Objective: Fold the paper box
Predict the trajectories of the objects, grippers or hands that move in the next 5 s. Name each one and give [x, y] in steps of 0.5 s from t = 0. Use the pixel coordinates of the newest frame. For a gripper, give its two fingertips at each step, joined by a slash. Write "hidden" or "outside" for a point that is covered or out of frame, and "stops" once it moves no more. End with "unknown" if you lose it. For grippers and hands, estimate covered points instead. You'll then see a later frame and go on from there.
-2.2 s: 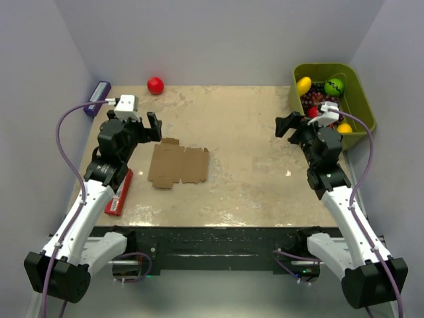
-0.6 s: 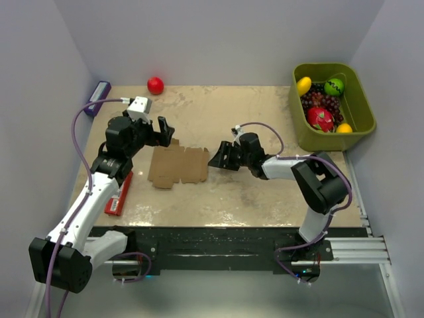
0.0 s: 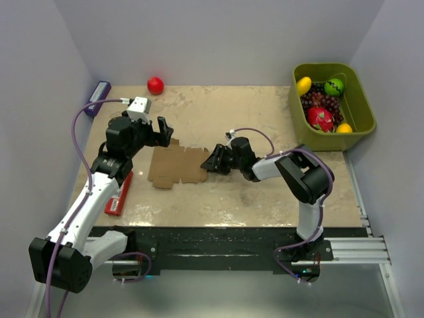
brown cardboard box blank: [177, 164] [174, 164] [188, 140] [201, 124] [205, 123] [202, 125] [202, 124] [204, 127] [211, 146] [214, 160] [215, 164]
robot's left gripper: [149, 125]/[172, 129] [150, 125]/[172, 129] [147, 124]/[169, 128] [137, 117]/[158, 119] [154, 118]/[170, 123] [161, 120]/[174, 126] [173, 126]/[177, 130] [176, 129]/[176, 129] [186, 141]/[186, 141] [191, 153]/[191, 153] [193, 157]/[193, 157]
robot's right gripper: [201, 166]/[207, 168] [201, 162]/[201, 162] [208, 139]/[208, 139] [235, 128]/[235, 128] [236, 131]/[236, 131] [237, 130]/[237, 130] [237, 130]/[237, 130] [236, 133]/[236, 133] [244, 126]/[261, 118] [218, 146]/[231, 132] [222, 142]/[230, 134]

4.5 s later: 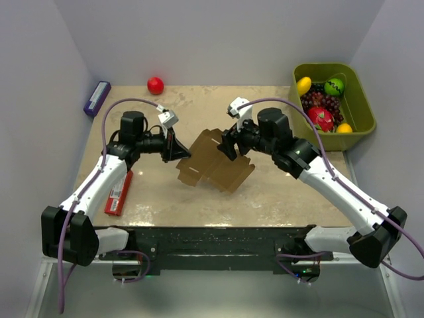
brown cardboard box blank: [215, 161] [216, 165] [213, 169] [212, 161] [211, 154] [209, 156] [207, 153] [207, 156] [210, 164] [213, 166] [213, 168]
robot's left gripper: [191, 154]/[191, 154] [193, 157]/[193, 157] [185, 144]/[194, 158] [160, 140]/[177, 148] [167, 143]/[180, 150] [178, 146]/[179, 146] [179, 146]/[179, 146] [181, 153]/[181, 153] [187, 157]/[187, 157] [190, 157]/[190, 157] [191, 158]/[191, 158]
robot's right gripper: [218, 146]/[231, 133] [222, 141]/[229, 134] [225, 147]/[225, 147] [237, 140]/[237, 140] [233, 139]/[233, 139] [231, 140]/[231, 140] [232, 139]/[233, 138] [227, 138]/[241, 141] [211, 142]/[220, 152] [213, 141]/[219, 154] [214, 140]/[219, 152]

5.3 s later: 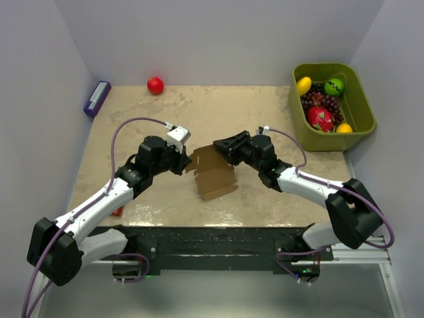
brown cardboard box blank: [213, 170] [214, 171] [216, 172] [217, 174] [217, 176] [218, 182] [218, 181] [218, 180] [219, 180] [219, 181] [218, 185]
robot's left gripper: [191, 160]/[191, 160] [191, 163]/[191, 163] [194, 167]/[194, 167] [196, 169]/[196, 169] [196, 167]/[196, 167] [195, 168]/[195, 168] [195, 168]/[195, 168] [195, 168]/[195, 168] [195, 169]/[195, 169] [199, 171]/[199, 171] [195, 170]/[195, 170]
robot's right gripper: [215, 142]/[217, 148] [217, 150]/[218, 152] [219, 154]/[219, 155] [219, 157]/[220, 157] [221, 159]/[224, 162] [206, 171]/[218, 172] [191, 181]/[204, 180] [197, 181]/[205, 180] [203, 181]/[205, 181] [211, 177]/[214, 177] [210, 177]/[222, 176]

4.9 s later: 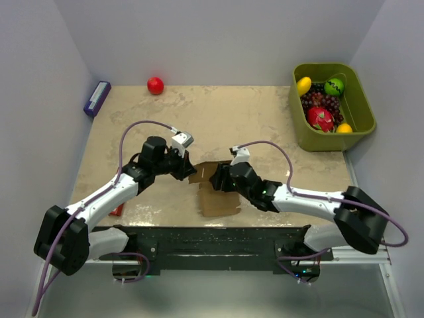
brown cardboard box blank: [219, 185] [216, 184] [217, 184] [217, 184] [217, 184] [217, 185] [218, 187] [221, 195] [221, 197] [216, 200] [214, 200]
robot's left gripper: [196, 170]/[196, 170] [194, 169]/[194, 169] [194, 169]/[194, 169] [194, 169]/[194, 169] [194, 169]/[194, 169] [197, 170]/[197, 170] [196, 171]/[196, 171] [200, 177]/[200, 177] [200, 179]/[200, 179] [200, 177]/[200, 177] [202, 172]/[202, 172]
robot's right gripper: [210, 178]/[221, 177] [198, 164]/[212, 167] [195, 161]/[208, 167] [195, 162]/[207, 168] [202, 164]/[209, 167] [207, 162]/[213, 163] [212, 155]/[231, 153] [218, 172]/[232, 162] [219, 176]/[228, 167] [220, 179]/[220, 179] [221, 171]/[221, 171]

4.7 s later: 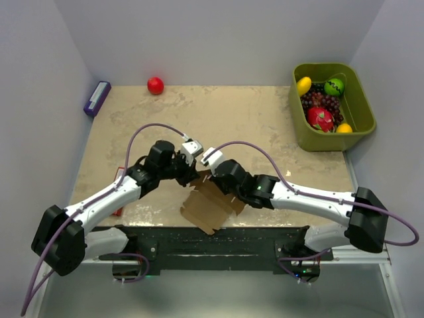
brown cardboard box blank: [212, 201] [215, 199] [216, 198] [217, 198] [218, 198] [227, 197] [232, 192] [230, 195] [224, 200] [219, 202] [217, 201]
robot's left gripper: [199, 175]/[199, 175] [202, 173]/[202, 173] [201, 172]/[201, 172] [201, 177]/[201, 177] [204, 179]/[204, 179] [206, 181]/[206, 181] [207, 182]/[207, 182] [206, 183]/[206, 183] [200, 183]/[200, 183] [197, 181]/[197, 181] [197, 177]/[197, 177]
robot's right gripper: [219, 176]/[219, 176] [221, 171]/[221, 171] [220, 171]/[220, 171] [220, 174]/[220, 174] [220, 173]/[220, 173] [221, 175]/[232, 170] [229, 177]/[234, 176] [231, 183]/[237, 181] [227, 179]/[241, 185] [220, 173]/[229, 185] [218, 173]/[225, 185]

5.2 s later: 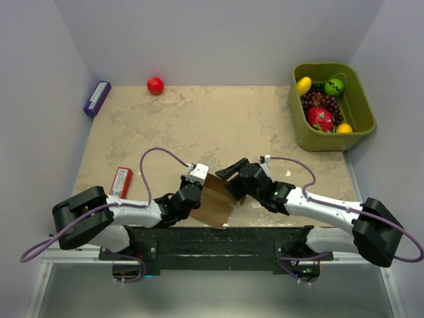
brown cardboard box blank: [217, 199] [218, 197] [223, 195] [227, 196] [229, 198] [230, 198] [230, 197] [233, 198] [230, 188] [226, 186] [225, 186]
robot's left gripper: [197, 177]/[197, 177] [197, 176]/[197, 176] [198, 178]/[198, 178] [194, 180]/[204, 184] [179, 173]/[191, 175] [189, 181]/[199, 184] [198, 184]/[205, 188] [206, 187]/[212, 191] [205, 184]/[211, 188] [200, 181]/[206, 184] [201, 182]/[206, 185]
robot's right gripper: [217, 173]/[224, 185] [221, 173]/[226, 182] [225, 174]/[225, 175] [226, 174]/[226, 174] [227, 175]/[227, 175] [228, 175]/[228, 175] [227, 175]/[227, 175] [229, 177]/[229, 177] [224, 170]/[224, 170] [218, 169]/[218, 169] [221, 172]/[221, 172]

